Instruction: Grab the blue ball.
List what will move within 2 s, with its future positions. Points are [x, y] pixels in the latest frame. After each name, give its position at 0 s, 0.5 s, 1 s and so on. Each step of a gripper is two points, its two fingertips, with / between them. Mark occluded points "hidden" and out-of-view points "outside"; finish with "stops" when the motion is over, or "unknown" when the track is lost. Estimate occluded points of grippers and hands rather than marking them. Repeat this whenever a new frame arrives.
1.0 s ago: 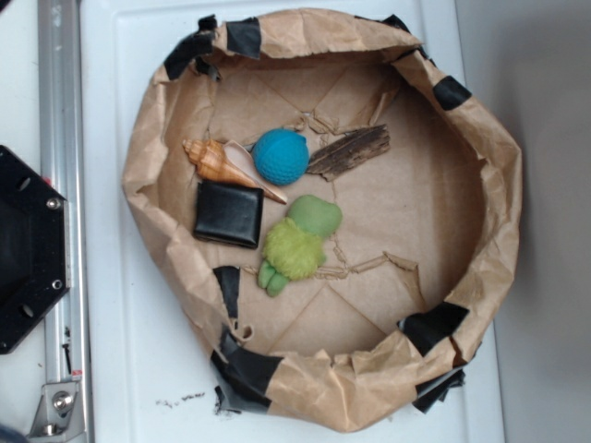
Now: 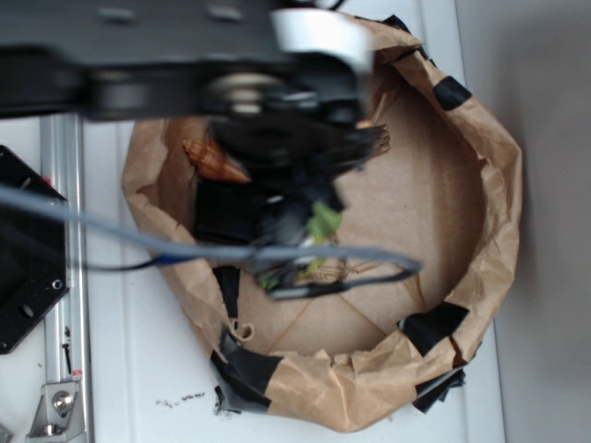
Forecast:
blue ball: hidden [281, 156] [281, 156] hidden [309, 135]
robot's right gripper: [254, 104]/[270, 212] [306, 124]/[291, 218] [302, 86]/[268, 161] [313, 98]/[286, 153] [337, 89]/[316, 139]

